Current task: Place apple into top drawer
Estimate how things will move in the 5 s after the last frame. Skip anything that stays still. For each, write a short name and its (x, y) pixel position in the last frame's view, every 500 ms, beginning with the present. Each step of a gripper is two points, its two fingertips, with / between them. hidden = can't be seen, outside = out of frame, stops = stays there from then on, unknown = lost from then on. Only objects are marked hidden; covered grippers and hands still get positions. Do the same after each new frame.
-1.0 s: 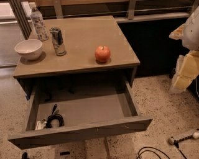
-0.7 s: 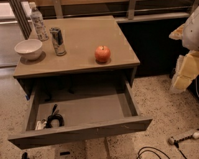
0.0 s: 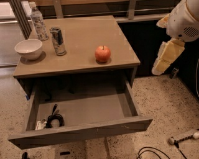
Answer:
robot gripper with yellow fingers: (156, 73)/(158, 24) (134, 63)/(138, 24) (128, 62)/(133, 26) (127, 63)/(132, 28) (118, 62)/(124, 30) (110, 61)/(115, 31) (105, 62)/(110, 34) (103, 63)/(108, 36) (101, 62)/(105, 40) (99, 59)/(102, 46) (99, 59)/(102, 46)

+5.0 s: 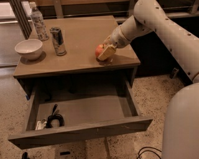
red apple: (103, 52) (103, 55) (102, 62) (100, 71) (99, 81) (97, 90) (97, 94) (97, 97) (97, 100) stops
robot gripper with yellow fingers: (99, 59)/(102, 46) (100, 62)/(101, 47) (100, 70)/(100, 54) (98, 80)/(97, 64) (97, 90)/(95, 74) (96, 99)/(94, 83) (96, 103)/(93, 87) (96, 106)/(94, 90) (96, 108)/(93, 93) stops

